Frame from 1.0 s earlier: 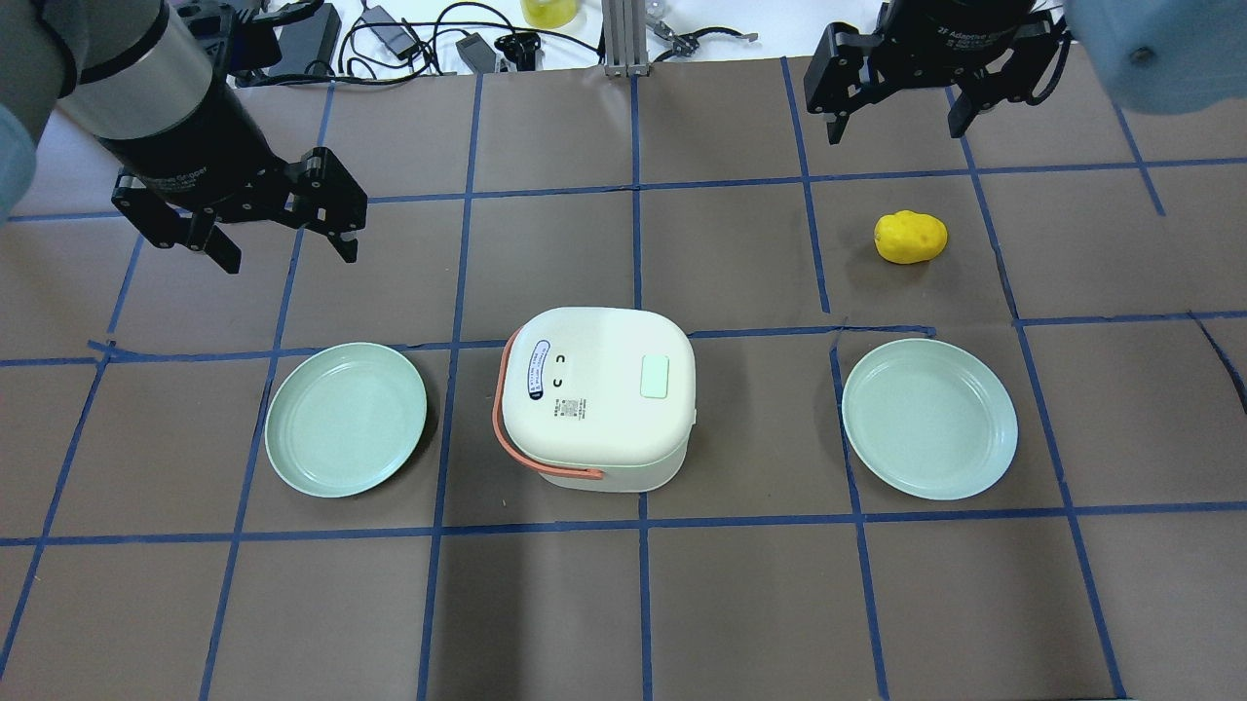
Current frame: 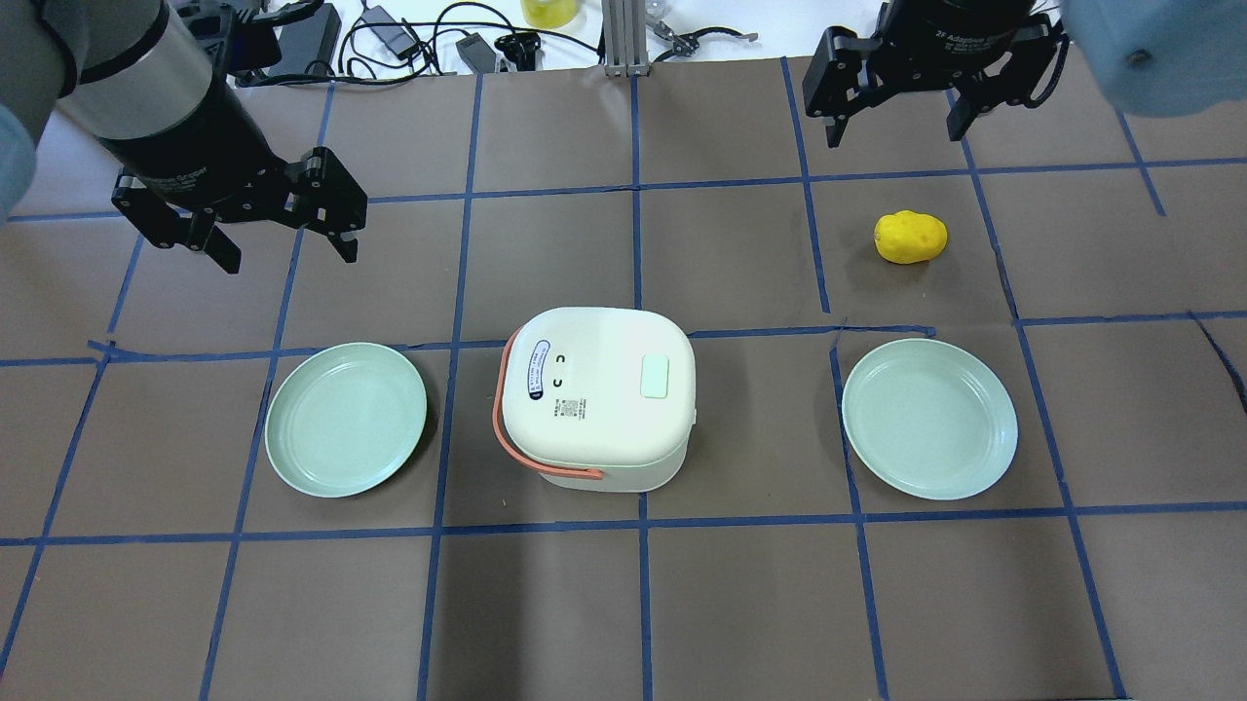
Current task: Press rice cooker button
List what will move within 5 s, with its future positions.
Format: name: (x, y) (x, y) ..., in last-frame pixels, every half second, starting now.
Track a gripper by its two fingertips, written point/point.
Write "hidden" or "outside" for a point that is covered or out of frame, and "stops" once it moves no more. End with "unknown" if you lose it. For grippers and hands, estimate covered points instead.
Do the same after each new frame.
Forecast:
white rice cooker lid: (598, 386) (598, 386) (598, 386) (598, 386) (598, 386) (598, 386) (598, 386) (598, 386) (594, 382) (566, 357) (501, 340)
robot's right gripper: (837, 135)/(949, 130) (837, 136)/(949, 130) (824, 152)/(935, 146) (754, 227)/(859, 222) (686, 306)/(779, 300) (675, 351)/(716, 349) (671, 363)/(671, 363) (667, 362)/(667, 362) (669, 343)/(671, 343) (684, 268)/(759, 265) (756, 170)/(858, 167)

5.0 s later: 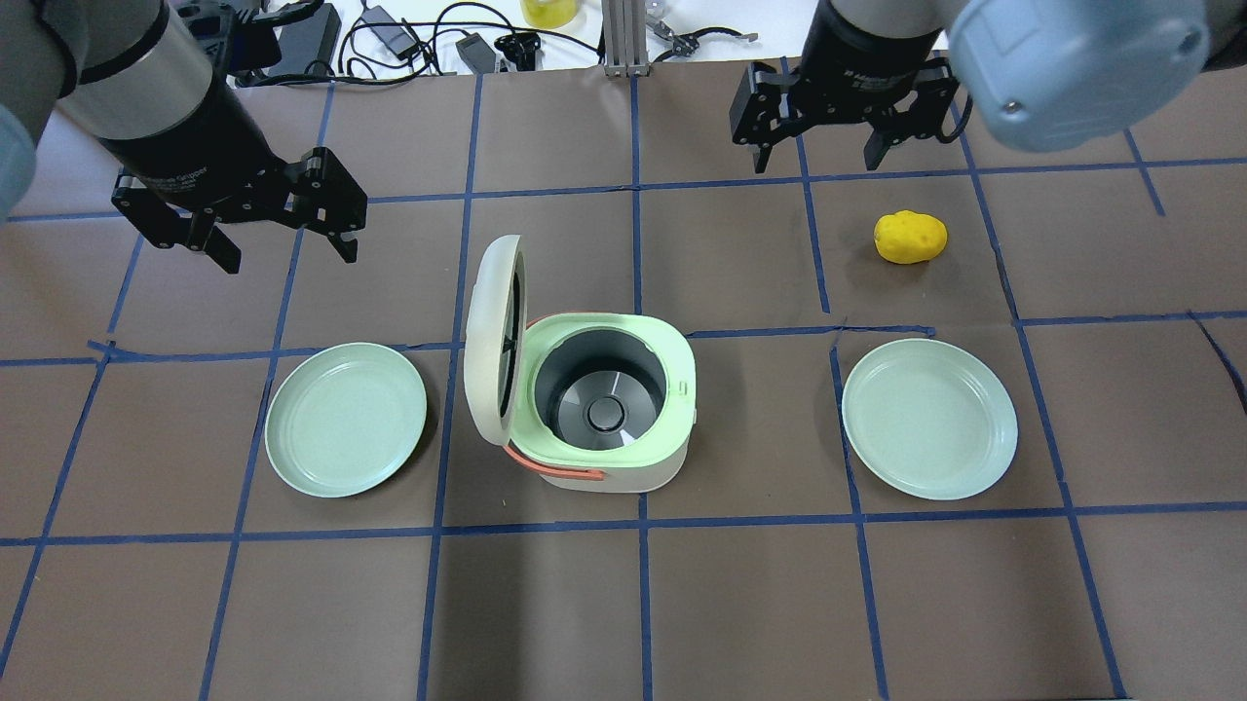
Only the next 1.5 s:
robot's right gripper: (763, 164)/(865, 161) (823, 135)/(928, 130) (833, 144)/(941, 138) (832, 153)/(940, 148)

